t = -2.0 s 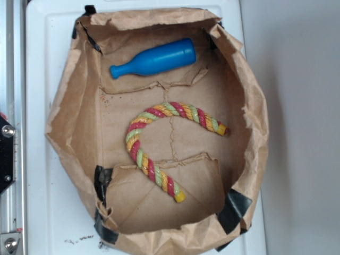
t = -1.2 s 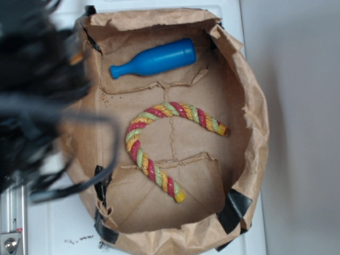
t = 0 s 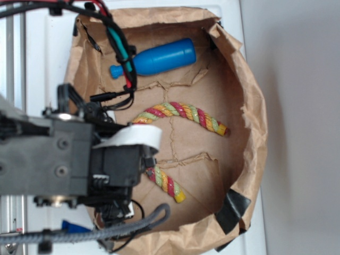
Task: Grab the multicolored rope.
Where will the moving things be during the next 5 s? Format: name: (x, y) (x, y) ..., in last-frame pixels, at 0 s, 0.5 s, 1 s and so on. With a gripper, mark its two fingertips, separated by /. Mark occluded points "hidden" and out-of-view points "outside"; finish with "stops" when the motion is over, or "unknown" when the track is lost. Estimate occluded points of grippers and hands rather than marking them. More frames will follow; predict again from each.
multicolored rope: (167, 140) (167, 140) (167, 140) (167, 140) (167, 140) (167, 140) (167, 140) (167, 140) (167, 141) (168, 142) (169, 147)
robot gripper: (113, 123)/(126, 202) (115, 126)/(130, 203) (125, 142)/(147, 208) (105, 130)/(132, 192) (92, 122)/(121, 184) (103, 115)/(132, 176) (117, 106)/(146, 167) (138, 96)/(162, 154) (153, 95)/(171, 142) (160, 104)/(171, 132) (163, 113)/(169, 129)

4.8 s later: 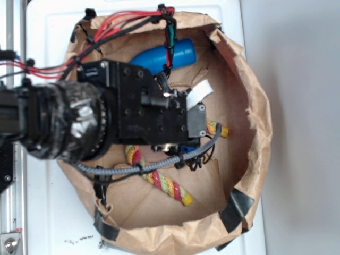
multicolored rope: (169, 147) (169, 147) (169, 147) (169, 147) (169, 147) (169, 147) (169, 147) (171, 148) (174, 150) (175, 159) (175, 162)
robot gripper: (164, 113)/(169, 129) (162, 113)/(168, 129) (163, 117)/(172, 142) (149, 113)/(163, 152) (135, 109)/(154, 161) (139, 105)/(158, 163) (155, 100)/(172, 159) (165, 104)/(177, 161) (175, 110)/(184, 159) (178, 127)/(185, 154) (178, 133)/(183, 151)

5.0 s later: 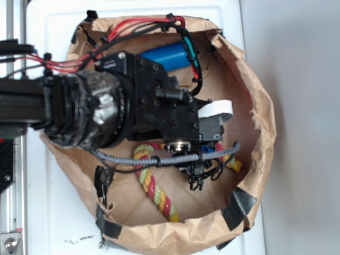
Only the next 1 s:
robot gripper: (178, 133)/(183, 151) (173, 134)/(179, 152) (173, 139)/(179, 158)

